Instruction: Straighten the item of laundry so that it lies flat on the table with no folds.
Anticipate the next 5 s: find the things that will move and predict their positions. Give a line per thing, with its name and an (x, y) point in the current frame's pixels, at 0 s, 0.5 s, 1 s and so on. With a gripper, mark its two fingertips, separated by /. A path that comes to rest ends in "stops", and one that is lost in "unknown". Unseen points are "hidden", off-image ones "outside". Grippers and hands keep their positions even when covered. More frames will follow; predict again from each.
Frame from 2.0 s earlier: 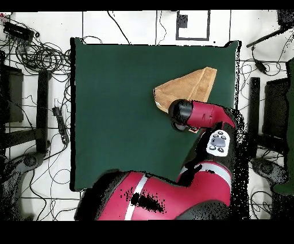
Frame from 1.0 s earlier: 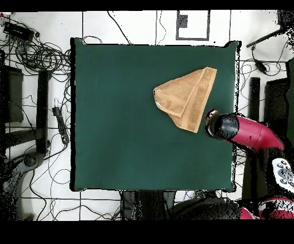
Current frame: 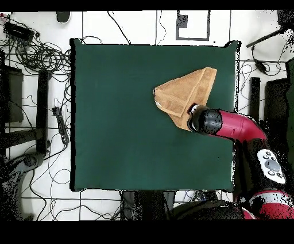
gripper: (195, 109)/(202, 114) (185, 107)/(193, 112) (179, 109)/(186, 114) (181, 109)/(189, 113) (186, 110)/(194, 114) (190, 112)/(197, 117) (192, 119)/(200, 123) (193, 119)/(201, 123) (193, 119)/(201, 124) (196, 122)/(203, 126) (200, 128)/(208, 132)

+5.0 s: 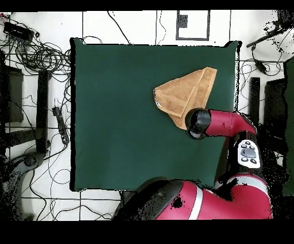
gripper: (200, 128)/(208, 132) (201, 127)/(209, 131) (202, 126)/(209, 131) (200, 126)/(207, 130) (199, 124)/(206, 128) (195, 116)/(203, 120) (197, 117)/(205, 121) (198, 118)/(206, 122) (197, 115)/(204, 119) (195, 113)/(203, 117) (195, 113)/(204, 116)

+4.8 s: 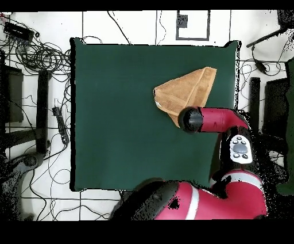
gripper: (195, 113)/(203, 116) (196, 113)/(204, 116) (196, 113)/(205, 116) (198, 118)/(206, 121) (200, 124)/(208, 128) (201, 124)/(209, 127) (201, 124)/(209, 128) (200, 123)/(208, 127) (205, 116)/(213, 121) (207, 108)/(214, 113) (207, 100)/(212, 105)

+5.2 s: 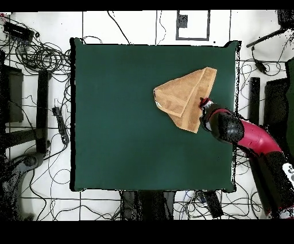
tan towel: (187, 98) (187, 98) (186, 97) (183, 95) (177, 94) (177, 94) (175, 93) (167, 90) (159, 88) (150, 87) (142, 87)
gripper: (202, 99)/(207, 104) (185, 93)/(190, 98) (180, 90)/(184, 95) (175, 89)/(180, 94) (164, 87)/(170, 92) (165, 87)/(170, 92) (162, 85)/(167, 89) (155, 79)/(160, 85) (148, 79)/(152, 84) (136, 79)/(140, 84) (126, 81)/(131, 86)

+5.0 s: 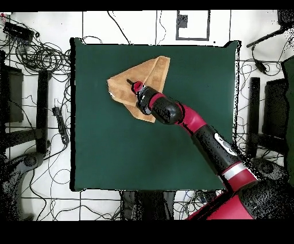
gripper: (127, 80)/(132, 85) (127, 85)/(135, 88) (141, 95)/(149, 98) (170, 105)/(178, 108) (182, 105)/(190, 109) (186, 106)/(193, 112) (180, 104)/(185, 110) (171, 101)/(177, 107) (166, 96)/(171, 102) (160, 94)/(165, 100) (159, 95)/(164, 100)

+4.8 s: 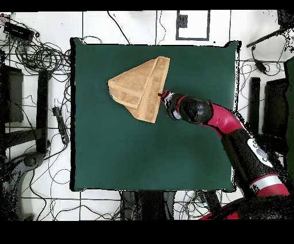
tan towel: (142, 87) (142, 87) (141, 87) (143, 87) (149, 89) (161, 93) (177, 106) (193, 121) (203, 119) (206, 115) (205, 117)
gripper: (159, 95)/(165, 100) (150, 94)/(156, 99) (147, 96)/(155, 99) (149, 97)/(157, 99) (161, 97)/(161, 97) (170, 98)/(170, 98) (185, 112)/(185, 112) (202, 134)/(202, 134) (212, 124)/(212, 125) (220, 119)/(220, 119) (215, 123)/(216, 123)

